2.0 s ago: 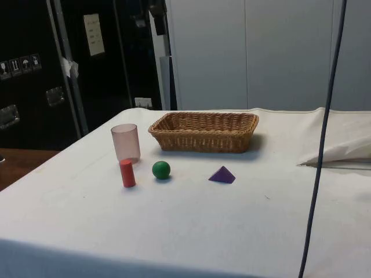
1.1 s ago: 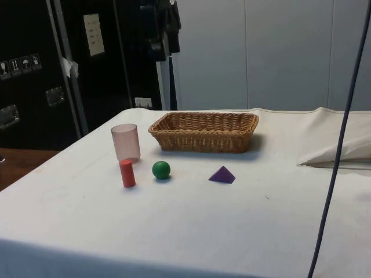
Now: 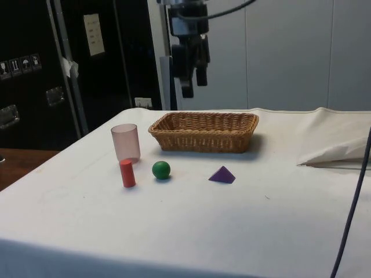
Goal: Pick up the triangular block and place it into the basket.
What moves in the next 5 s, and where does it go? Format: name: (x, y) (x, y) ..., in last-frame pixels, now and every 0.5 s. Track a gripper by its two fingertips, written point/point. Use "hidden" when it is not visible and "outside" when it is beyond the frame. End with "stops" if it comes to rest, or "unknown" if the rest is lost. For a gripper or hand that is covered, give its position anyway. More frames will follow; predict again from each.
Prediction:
purple triangular block: (223, 175) (223, 175) (223, 175) (223, 175) (223, 175) (223, 175) (223, 175) (223, 175) (223, 175) (223, 174) (220, 160)
black robot gripper: (188, 96)/(202, 84) (199, 115)/(213, 103) (211, 136)/(223, 121) (214, 149)/(225, 133) (216, 158)/(227, 142) (217, 167)/(228, 151) (216, 173)/(228, 155) (216, 175)/(229, 158) (216, 178)/(230, 160) (221, 175)/(225, 169) (217, 161)/(222, 155)

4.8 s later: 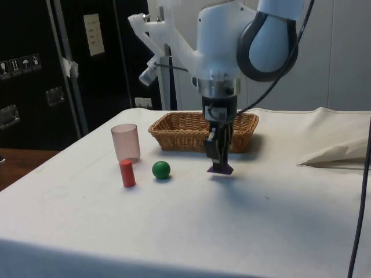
purple triangular block: (221, 167) (218, 148) (211, 134) (204, 119) (201, 111) (204, 111) (206, 112) (208, 115) (209, 120) (212, 126) (214, 129)
black robot gripper: (218, 169)/(223, 162) (215, 150)/(220, 144) (208, 135)/(213, 129) (200, 121)/(206, 115) (197, 112)/(203, 107) (199, 113)/(206, 108) (202, 114)/(208, 109) (203, 117)/(210, 112) (203, 124)/(210, 119) (202, 129)/(212, 119) (198, 126)/(211, 112)

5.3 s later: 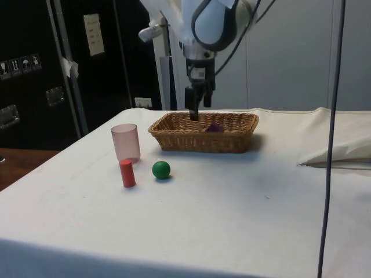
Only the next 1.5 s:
black robot gripper: (194, 120)/(208, 106) (188, 111)/(202, 98) (182, 102)/(197, 91) (177, 94)/(192, 85)

